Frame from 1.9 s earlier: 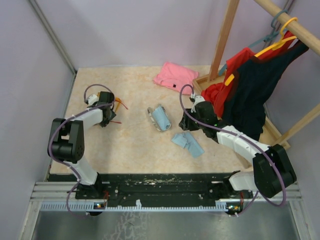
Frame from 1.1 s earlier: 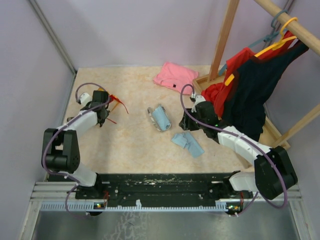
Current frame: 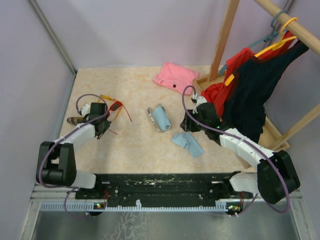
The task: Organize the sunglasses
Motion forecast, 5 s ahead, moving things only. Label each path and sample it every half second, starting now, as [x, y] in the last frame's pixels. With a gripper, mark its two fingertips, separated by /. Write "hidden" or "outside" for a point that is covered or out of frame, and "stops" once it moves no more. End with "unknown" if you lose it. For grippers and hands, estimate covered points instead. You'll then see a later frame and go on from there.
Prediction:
red sunglasses: [111, 114] [127, 112] [153, 129] [165, 144] [171, 152] stops
robot's left gripper: [106, 126]/[106, 126] [112, 118]/[112, 118] [140, 132]/[140, 132] [160, 134]/[160, 134] [168, 137]/[168, 137] [168, 138]/[168, 140] [166, 128]/[168, 133] [140, 115]/[148, 117] [129, 126]/[136, 126] stops
robot's right gripper: [181, 125]/[187, 124] [183, 121]/[190, 120] [191, 118]/[198, 117] [200, 114]/[208, 114] [199, 119]/[207, 118] [197, 125]/[204, 124] [194, 130]/[201, 130] [177, 144]/[185, 143] [175, 151]/[182, 149] [177, 153]/[182, 152] [178, 153]/[180, 153]

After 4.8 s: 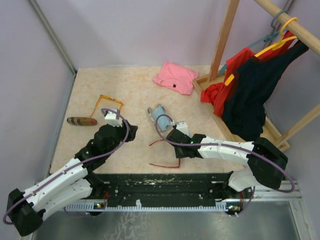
red sunglasses: [171, 154] [172, 149] [173, 141] [172, 130] [168, 125] [165, 123] [161, 123] [161, 123] [168, 117] [181, 95] [179, 101]
robot's left gripper: [129, 126]/[137, 126] [129, 127]/[137, 127] [130, 117]/[140, 117] [141, 113]/[150, 113] [145, 115]/[153, 116] [148, 118]/[155, 119] [150, 117]/[157, 117] [149, 114]/[156, 114] [142, 110]/[150, 110] [152, 119]/[154, 120] [156, 113]/[156, 113]
robot's right gripper: [178, 153]/[181, 153] [179, 152]/[180, 152] [181, 138]/[182, 138] [182, 124]/[182, 124] [179, 121]/[179, 120] [173, 117]/[174, 116] [167, 118]/[168, 117] [162, 119]/[163, 118] [176, 113]/[176, 113] [187, 93]/[187, 93] [183, 99]/[184, 99]

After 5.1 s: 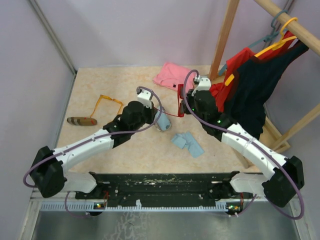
red sunglasses: [178, 102] [174, 107] [170, 111] [175, 113] [180, 117] [181, 118] [182, 120] [182, 120] [180, 120] [173, 123] [167, 125]
patterned glasses case with blue lining: [159, 118] [159, 118] [159, 118] [159, 118] [159, 118] [159, 118] [159, 118] [157, 118] [152, 118] [145, 125] [142, 130]
robot's left gripper: [157, 110]/[157, 110] [161, 106]/[161, 106] [166, 107]/[166, 107] [159, 108]/[163, 109] [143, 113]/[151, 111] [148, 122]/[156, 118] [153, 122]/[157, 120] [153, 120]/[155, 119] [144, 118]/[146, 118] [134, 127]/[137, 126] [135, 130]/[138, 129]
robot's right gripper: [183, 101]/[183, 101] [177, 108]/[178, 108] [171, 112]/[172, 112] [175, 112]/[176, 112] [183, 117]/[184, 117] [184, 118]/[185, 118] [186, 120]/[186, 120] [186, 120]/[186, 120] [184, 120]/[184, 120] [173, 122]/[174, 122] [168, 124]/[168, 124]

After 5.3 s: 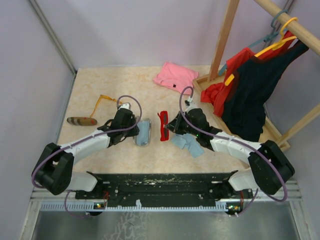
red sunglasses: [163, 125] [157, 124] [151, 123] [147, 127] [146, 129] [145, 130] stops
robot's right gripper: [166, 126]/[166, 126] [160, 127]/[160, 127] [151, 122]/[152, 122] [148, 126]/[148, 126] [147, 129]/[147, 129] [146, 131]/[147, 131] [145, 131]/[146, 132] [146, 131]/[148, 131] [147, 130]/[150, 130] [151, 129]/[154, 129] [152, 129]/[155, 129]

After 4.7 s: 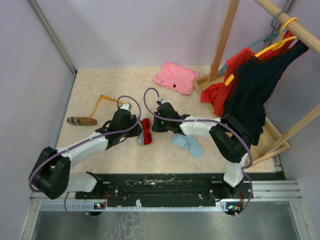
robot's right gripper: [152, 129]/[155, 129] [151, 129]/[154, 129] [150, 129]/[154, 129] [150, 131]/[153, 130] [150, 132]/[153, 131] [150, 130]/[153, 129] [159, 129]/[160, 128] [154, 131]/[155, 131] stops

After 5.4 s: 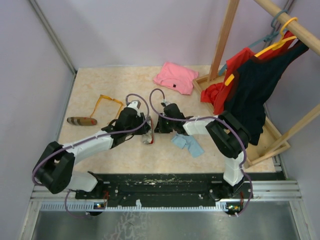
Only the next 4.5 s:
patterned glasses case with blue lining: [147, 132] [148, 133] [147, 133] [148, 133] [149, 132] [162, 118] [176, 108] [181, 107] stops
robot's left gripper: [147, 128]/[151, 128] [147, 132]/[151, 132] [124, 115]/[135, 113] [112, 119]/[125, 116] [113, 120]/[125, 118] [113, 121]/[126, 118] [116, 123]/[128, 121] [117, 124]/[129, 122] [116, 125]/[129, 123] [102, 118]/[116, 109]
robot's right gripper: [154, 131]/[155, 131] [154, 131]/[155, 131] [152, 123]/[166, 121] [140, 129]/[156, 124] [142, 133]/[156, 128] [147, 130]/[157, 127] [177, 104]/[187, 103] [175, 108]/[185, 106] [173, 104]/[187, 101] [179, 109]/[194, 110]

